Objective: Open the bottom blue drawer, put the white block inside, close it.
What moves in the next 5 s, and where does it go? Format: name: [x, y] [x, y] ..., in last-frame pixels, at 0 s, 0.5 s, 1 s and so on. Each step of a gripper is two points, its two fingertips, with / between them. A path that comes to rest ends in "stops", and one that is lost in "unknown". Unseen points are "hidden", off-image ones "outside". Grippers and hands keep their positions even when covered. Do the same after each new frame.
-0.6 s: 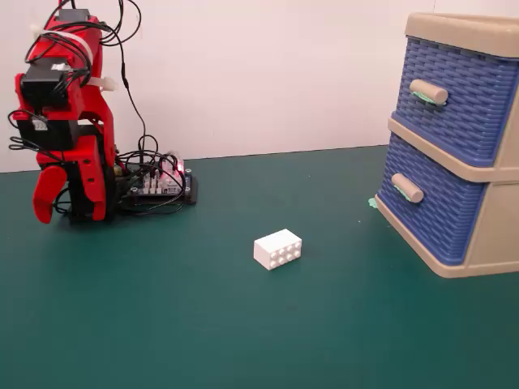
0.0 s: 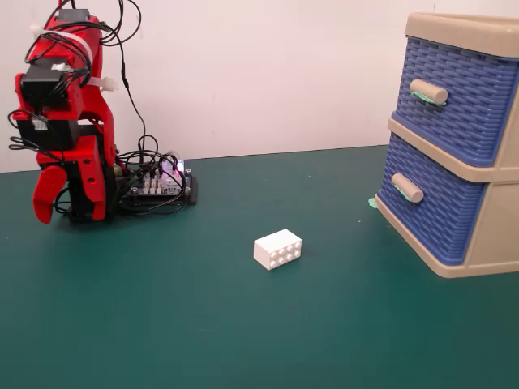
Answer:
blue drawer: [465, 196] [465, 196] [465, 196] [465, 196] [465, 196] [465, 196] [448, 197] [403, 199] stops
gripper: [54, 234]/[90, 230] [116, 183]/[160, 173] [383, 180]/[398, 146] [403, 187]/[407, 153] [419, 203]/[423, 171] [426, 194]/[428, 187] [399, 193]/[401, 188] [347, 201]/[349, 195] [282, 138]/[301, 104] [260, 237]/[298, 236] [272, 262]/[308, 263]

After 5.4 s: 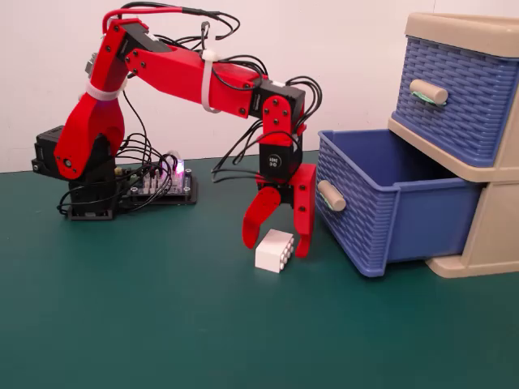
white block: [274, 250] [262, 213] [308, 89] [380, 97] hidden hidden hidden hidden hidden hidden hidden
blue drawer: [401, 200] [401, 200] [401, 200] [401, 200] [401, 200] [401, 200] [425, 199] [465, 196] stops
gripper: [275, 258]/[310, 259] [259, 257]/[277, 261] [362, 56]/[378, 37] [398, 112]/[420, 90] [295, 117]/[330, 98] [296, 183]/[330, 171] [373, 203]/[402, 183] [408, 185]/[435, 159] [96, 197]/[147, 194] [37, 234]/[76, 233] [50, 232]/[87, 231]

